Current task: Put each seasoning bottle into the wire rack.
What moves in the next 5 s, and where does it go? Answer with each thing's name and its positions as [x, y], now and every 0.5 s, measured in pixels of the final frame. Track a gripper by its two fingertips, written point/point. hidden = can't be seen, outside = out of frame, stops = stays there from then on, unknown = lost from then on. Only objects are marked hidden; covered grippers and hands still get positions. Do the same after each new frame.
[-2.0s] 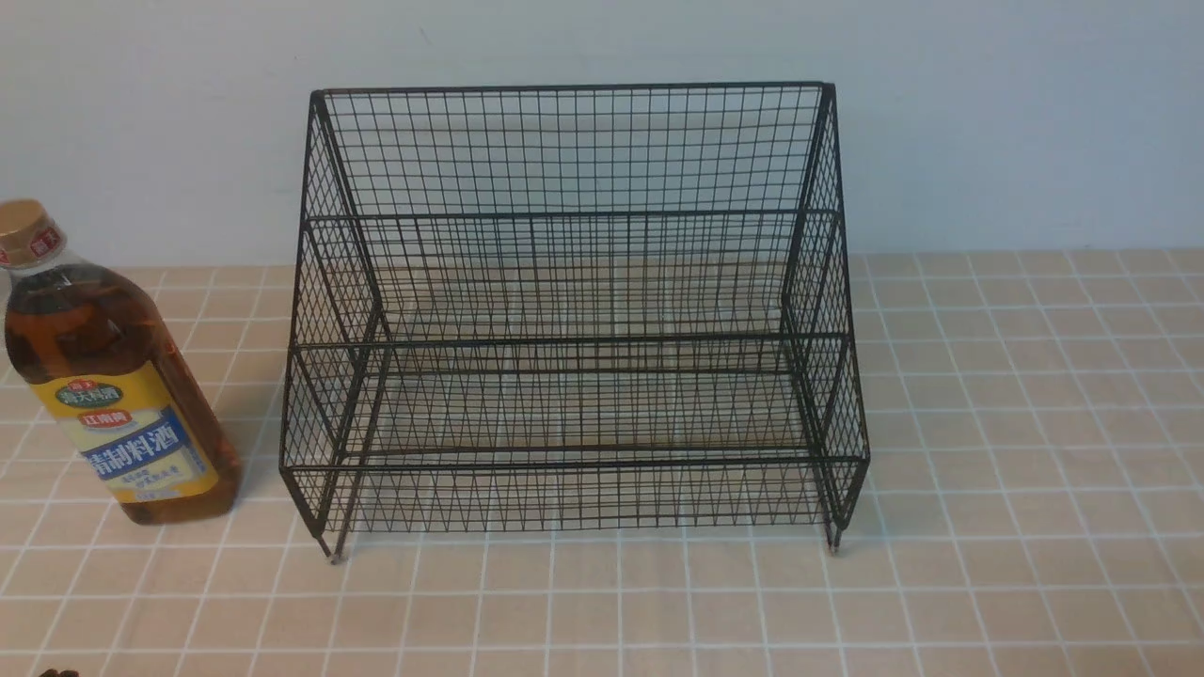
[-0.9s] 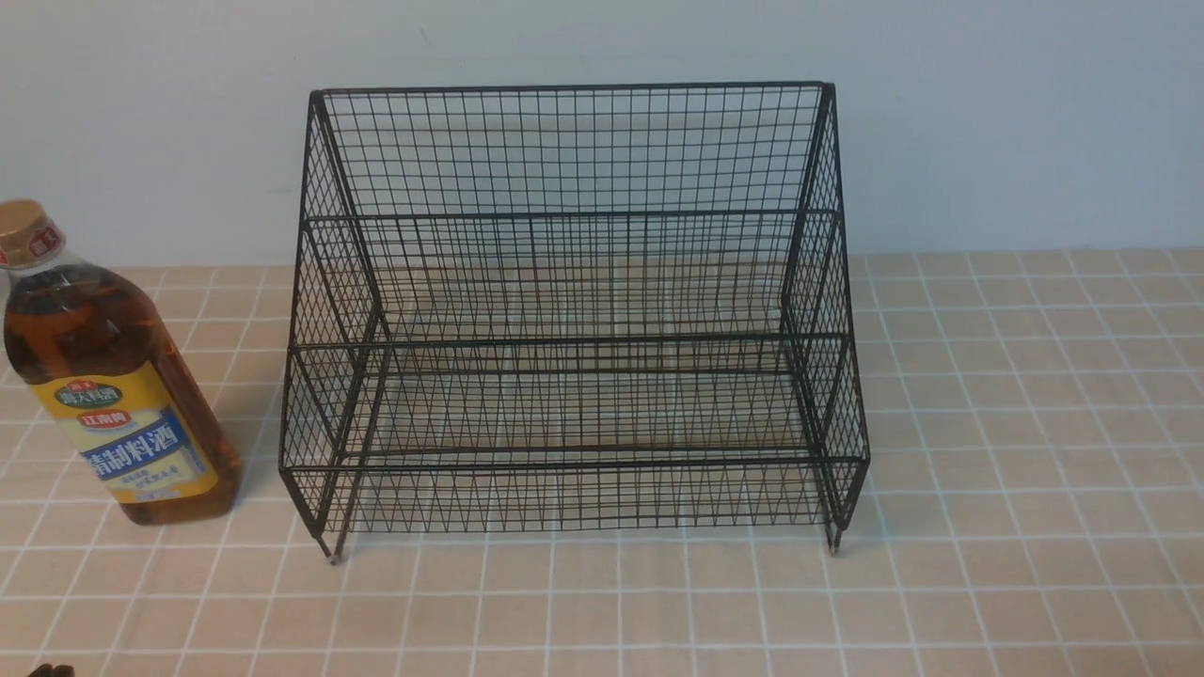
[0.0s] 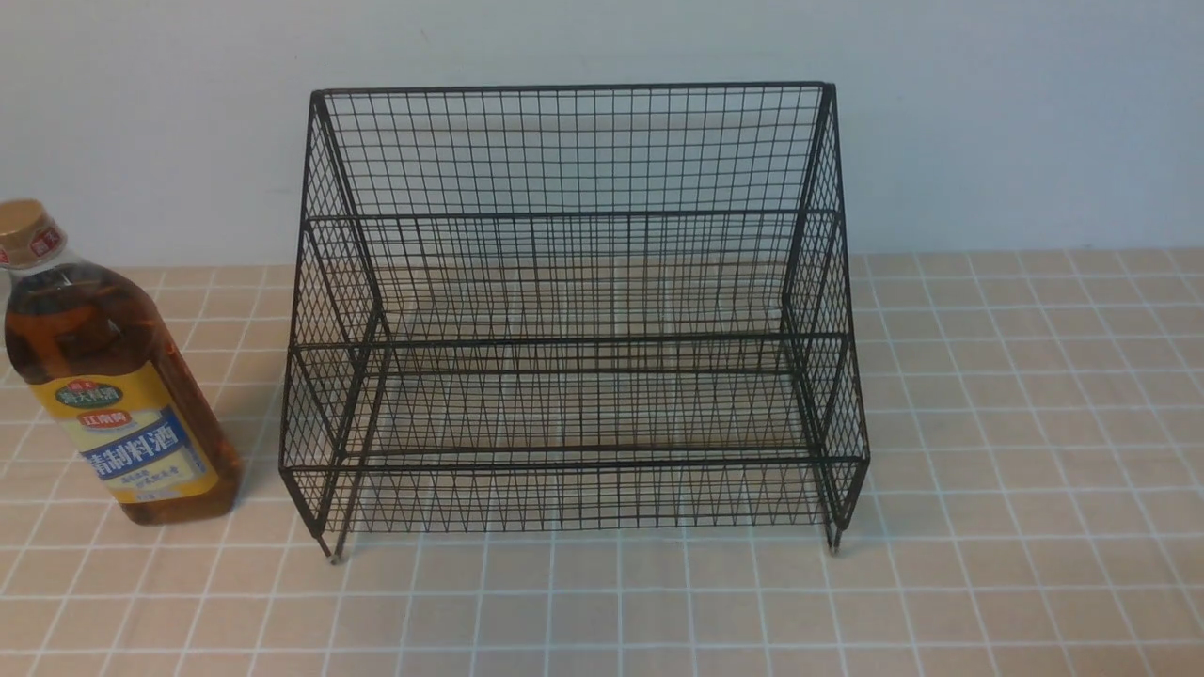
cooking wine bottle with yellow label: [117, 378] [117, 378] [117, 378] [117, 378] [102, 334] [64, 225] [90, 149] [271, 140] [341, 180] [374, 228] [402, 269]
black robot gripper: outside [0, 254]/[75, 297] [20, 250]/[97, 291] [40, 247]/[119, 286] [39, 191]/[106, 219] [7, 57]/[41, 62] outside outside outside outside [351, 95]/[420, 105]

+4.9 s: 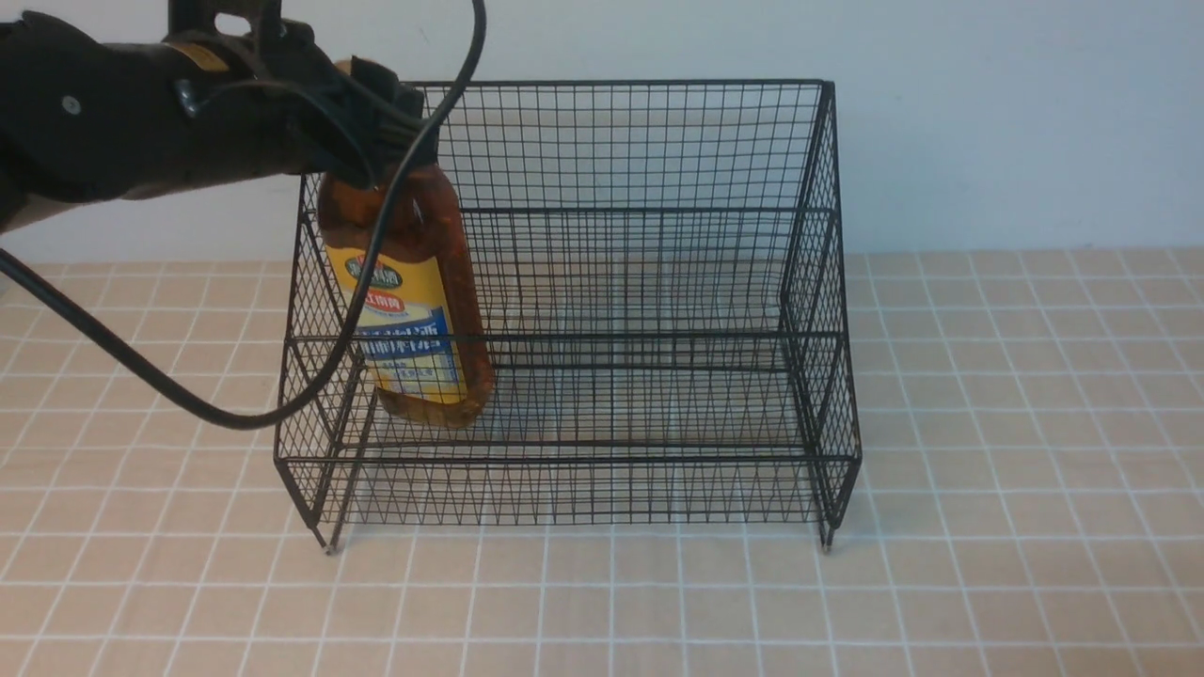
black robot gripper: [352, 98]/[418, 105] [350, 83]/[431, 105] [292, 0]/[365, 19] [194, 261]/[178, 350] [109, 442]/[59, 548] [45, 502]/[41, 547] [31, 582]/[53, 588] [81, 671]/[100, 673] stops

